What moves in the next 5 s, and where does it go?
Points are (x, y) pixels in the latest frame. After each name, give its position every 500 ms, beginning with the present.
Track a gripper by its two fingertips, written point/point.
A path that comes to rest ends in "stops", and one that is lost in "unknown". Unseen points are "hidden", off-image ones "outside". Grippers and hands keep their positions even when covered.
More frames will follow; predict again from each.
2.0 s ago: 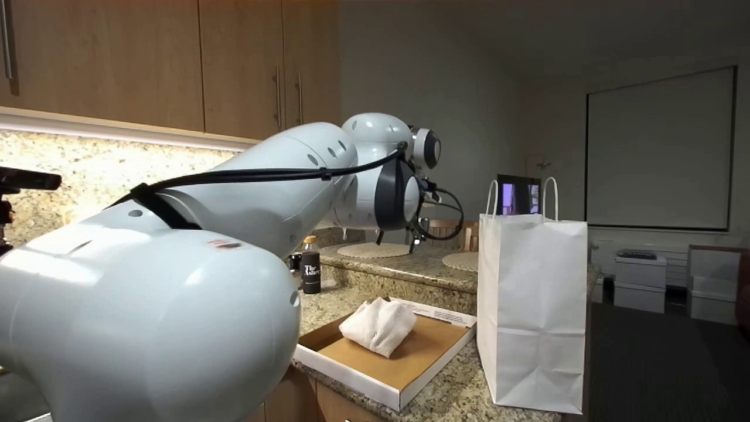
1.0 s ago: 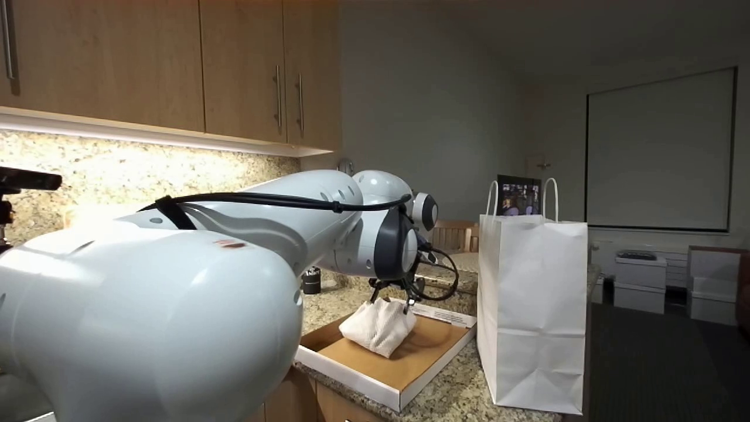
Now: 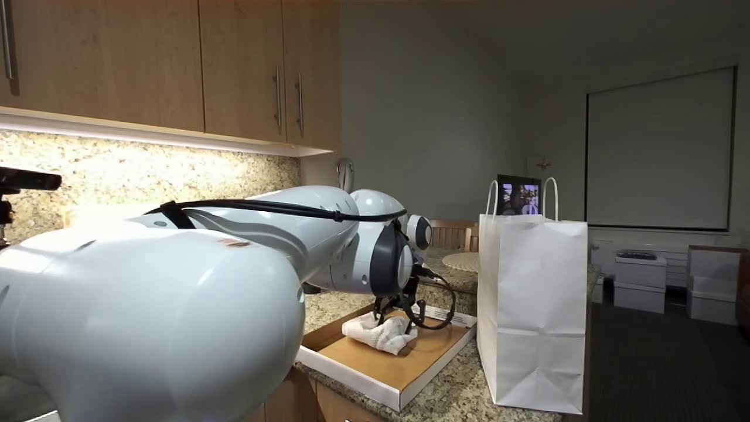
crumpled white paper towel: (380, 333) (381, 332) (379, 329) (379, 311) (386, 275) (399, 218) (428, 163) (495, 118) (580, 117) (573, 129) (566, 140)
gripper: (407, 336)/(381, 329) (399, 333)/(387, 330) (394, 329)/(389, 327) (392, 306)/(387, 305) (400, 265)/(396, 264) (412, 209)/(408, 208) (441, 152)/(438, 150) (506, 101)/(502, 100) (599, 88)/(591, 90) (631, 122)/(620, 123) (590, 120)/(582, 120)

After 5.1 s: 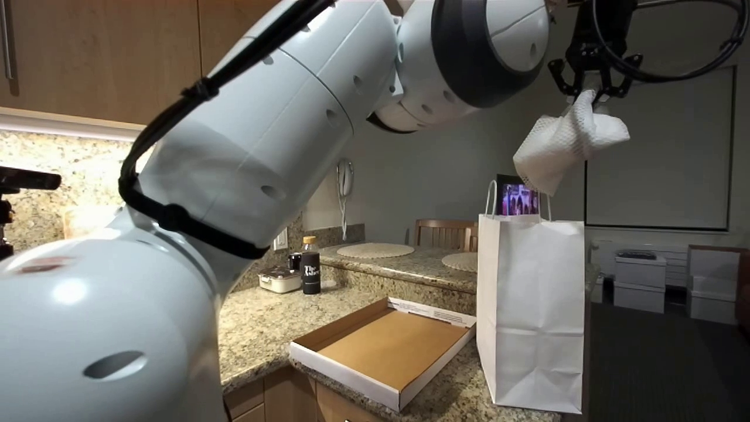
crumpled white paper towel: (565, 142) (538, 141) (531, 152) (557, 173) (570, 186) (575, 193) (558, 197) (535, 199) (524, 200) (517, 202) (517, 206)
gripper: (585, 120)/(577, 120) (550, 122)/(543, 121) (545, 134)/(538, 133) (571, 157)/(565, 157) (582, 166)/(575, 167) (586, 177)/(579, 179) (560, 183)/(554, 185) (523, 188)/(517, 189) (500, 189)/(487, 192) (504, 181)/(473, 188) (516, 164)/(477, 174)

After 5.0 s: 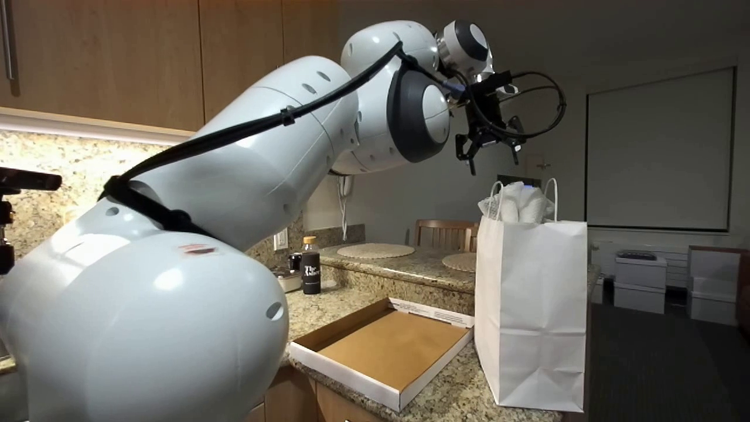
crumpled white paper towel: (517, 206) (517, 206) (520, 209) (542, 212) (557, 208) (556, 210) (547, 216) stops
white paper bag: (532, 308) (532, 308) (532, 308) (533, 310) (542, 317) stops
gripper: (516, 164)/(477, 174) (541, 173)/(500, 178) (577, 191)/(534, 199) (595, 186)/(551, 207) (596, 163)/(548, 187) (593, 152)/(546, 169) (581, 155)/(535, 168) (550, 141)/(504, 146) (503, 124)/(462, 121) (442, 121)/(406, 111) (429, 117)/(396, 107)

